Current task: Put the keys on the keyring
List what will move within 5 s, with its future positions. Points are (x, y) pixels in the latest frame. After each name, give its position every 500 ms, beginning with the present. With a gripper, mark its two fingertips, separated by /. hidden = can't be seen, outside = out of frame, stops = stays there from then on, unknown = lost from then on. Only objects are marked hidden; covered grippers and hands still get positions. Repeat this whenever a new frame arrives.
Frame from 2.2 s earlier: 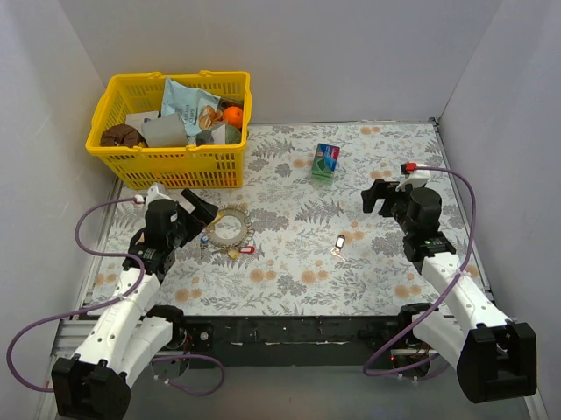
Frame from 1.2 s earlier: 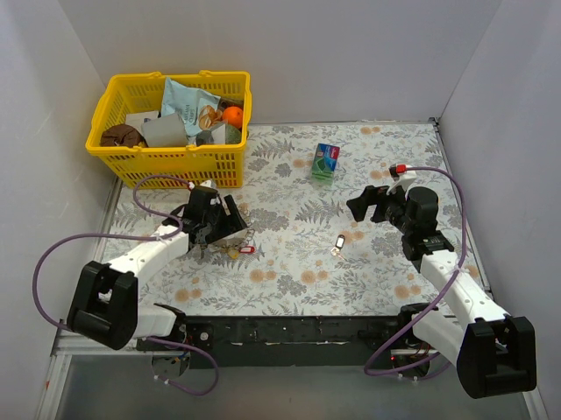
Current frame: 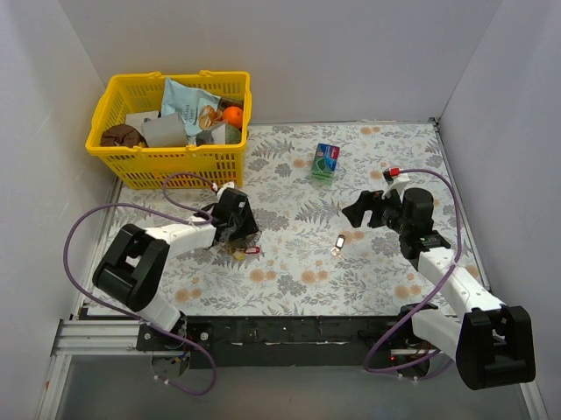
metal keyring disc with tagged keys: (234, 228) (256, 231) (263, 231) (263, 231) (263, 231) (263, 231) (264, 231) (269, 232) stops
robot's left gripper: (245, 233)/(257, 228) (273, 233)/(285, 229) (255, 207)/(280, 198) (209, 223)/(230, 205) (222, 237)/(239, 218) (225, 234)/(242, 217) (234, 229)/(251, 214) (238, 231)/(257, 217) (233, 205)/(256, 191) (237, 226)/(259, 211) (242, 225)/(264, 210)
robot's right gripper: (344, 209)/(366, 204) (342, 211)/(364, 207) (343, 211)/(365, 208) (322, 218)/(344, 211) (303, 228)/(323, 220) (301, 230)/(321, 222) (300, 230)/(320, 222) (298, 227)/(318, 220) (296, 216)/(317, 208) (295, 231)/(315, 223) (291, 227)/(310, 220)

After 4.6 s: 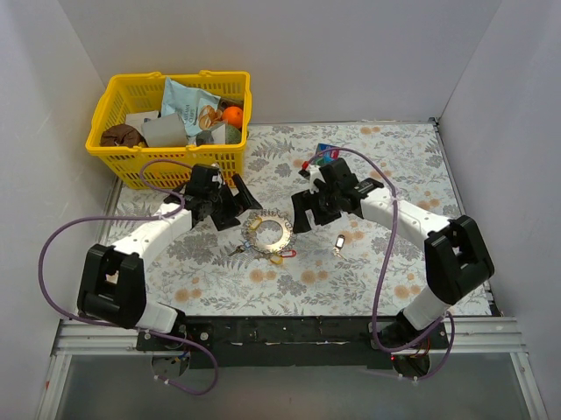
robot's left gripper: (239, 222)/(261, 206) (240, 225)/(262, 211) (238, 225)/(260, 213) (237, 230)/(259, 219) (241, 230)/(261, 219) (247, 225)/(266, 214) (248, 225)/(266, 215) (247, 237)/(264, 227) (250, 249)/(268, 238) (246, 242)/(265, 232) (240, 228)/(260, 220)
robot's right gripper: (294, 230)/(314, 222) (290, 229)/(309, 223) (284, 224)/(302, 219) (282, 229)/(299, 224) (280, 229)/(297, 225) (278, 234)/(295, 232) (276, 232)/(293, 229) (270, 223)/(286, 221) (260, 220)/(276, 217) (263, 217)/(280, 213) (286, 214)/(304, 211)

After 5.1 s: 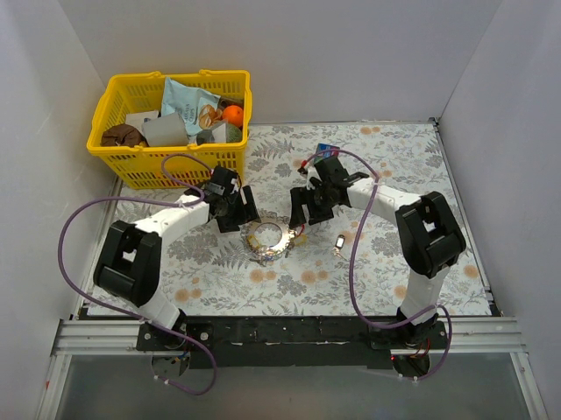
robot's left gripper: (239, 229)/(259, 221) (240, 234)/(258, 227) (244, 233)/(260, 226) (249, 236)/(262, 230) (247, 239)/(261, 232) (248, 234)/(262, 228) (253, 231)/(267, 226) (253, 229)/(271, 223) (253, 220)/(272, 215) (250, 226)/(265, 224) (250, 246)/(264, 244)
robot's right gripper: (290, 226)/(308, 223) (292, 232)/(309, 230) (289, 232)/(307, 230) (287, 234)/(304, 233) (282, 231)/(299, 230) (283, 241)/(298, 240) (281, 250)/(297, 249) (278, 254)/(294, 252) (282, 258)/(298, 256) (282, 254)/(299, 250) (283, 251)/(300, 247)

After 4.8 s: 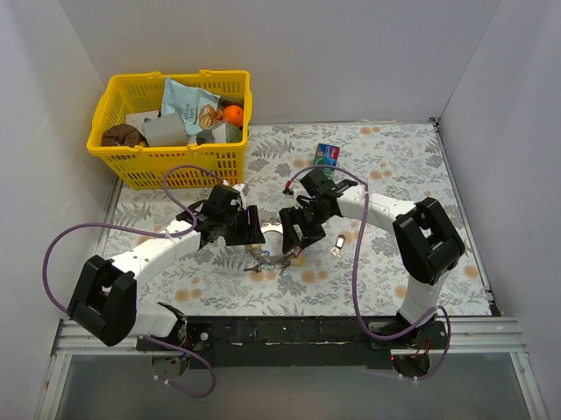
robot's left gripper: (250, 242)/(264, 241) (251, 256)/(263, 255) (253, 258)/(264, 258) (253, 259)/(262, 259) (254, 257)/(261, 257) (255, 257)/(259, 257) (255, 256)/(257, 256) (254, 248)/(257, 248) (247, 249)/(259, 250) (251, 252)/(260, 253) (252, 255)/(259, 255)

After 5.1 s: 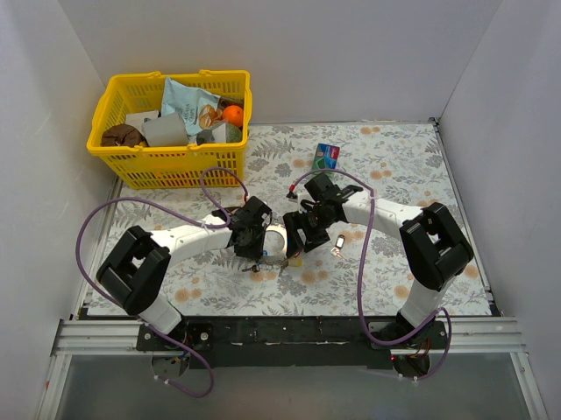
metal keyring disc with tagged keys: (271, 242) (270, 242) (270, 241) (276, 238) (282, 236) (283, 236) (282, 236) (281, 236) (281, 236) (283, 236) (290, 238)
robot's left gripper: (252, 257)/(258, 257) (252, 258)/(256, 259) (254, 257)/(256, 258) (260, 247)/(262, 248) (271, 249)/(273, 250) (272, 252)/(273, 253) (266, 244)/(280, 248) (248, 244)/(266, 242) (252, 249)/(268, 241) (260, 247)/(275, 239) (265, 241)/(280, 233)
robot's right gripper: (287, 256)/(304, 251) (287, 255)/(303, 251) (287, 255)/(304, 250) (289, 249)/(307, 242) (289, 240)/(305, 231) (287, 242)/(302, 232) (285, 239)/(299, 230) (284, 228)/(284, 228) (291, 234)/(291, 234) (293, 244)/(293, 244) (290, 253)/(290, 253)

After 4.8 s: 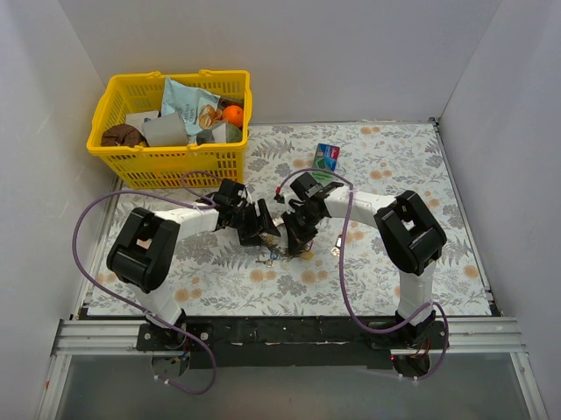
robot's left gripper: (264, 243)/(279, 235) (267, 238)/(283, 230) (270, 235)/(286, 228) (262, 225)/(280, 218) (251, 251)/(266, 245) (250, 253)/(266, 246) (240, 253)/(254, 243) stops
robot's right gripper: (290, 251)/(290, 251) (289, 256)/(289, 256) (287, 254)/(287, 254) (280, 237)/(289, 230) (280, 239)/(288, 231) (274, 252)/(281, 241) (275, 252)/(283, 239) (277, 253)/(283, 243) (277, 254)/(281, 247) (274, 249)/(277, 243) (271, 249)/(273, 245)

